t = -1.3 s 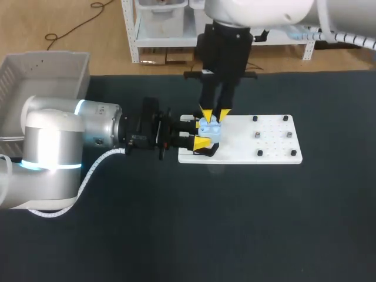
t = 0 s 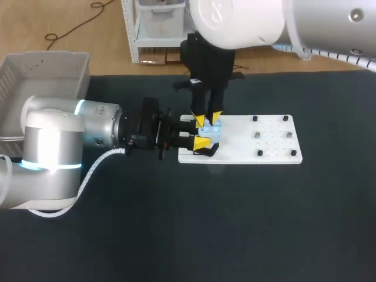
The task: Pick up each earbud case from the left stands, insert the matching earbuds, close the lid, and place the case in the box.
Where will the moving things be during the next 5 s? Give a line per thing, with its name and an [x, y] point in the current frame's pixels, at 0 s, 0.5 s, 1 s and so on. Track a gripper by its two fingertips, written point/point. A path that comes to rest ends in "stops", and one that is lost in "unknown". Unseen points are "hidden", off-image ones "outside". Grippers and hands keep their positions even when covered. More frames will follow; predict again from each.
light blue earbud case: [210, 132] [210, 132] [210, 132] [210, 132] [210, 132] [210, 132] [210, 132] [210, 132] [210, 132] [205, 130] [179, 111]
robot's left gripper: [210, 132]/[210, 140] [210, 132]/[210, 140] [210, 132]/[210, 140] [210, 132]/[210, 140] [210, 132]/[210, 140] [210, 132]/[210, 140] [210, 132]/[210, 140] [210, 132]/[210, 140] [210, 132]/[210, 140] [210, 132]/[210, 140] [203, 122]/[203, 129]
robot's right gripper: [203, 125]/[210, 124] [205, 127]/[212, 125] [206, 128]/[213, 126] [206, 128]/[212, 126] [204, 128]/[211, 126] [204, 130]/[210, 129] [192, 126]/[217, 120] [211, 106]/[249, 107] [211, 116]/[249, 117] [214, 121]/[252, 123] [224, 94]/[263, 97]

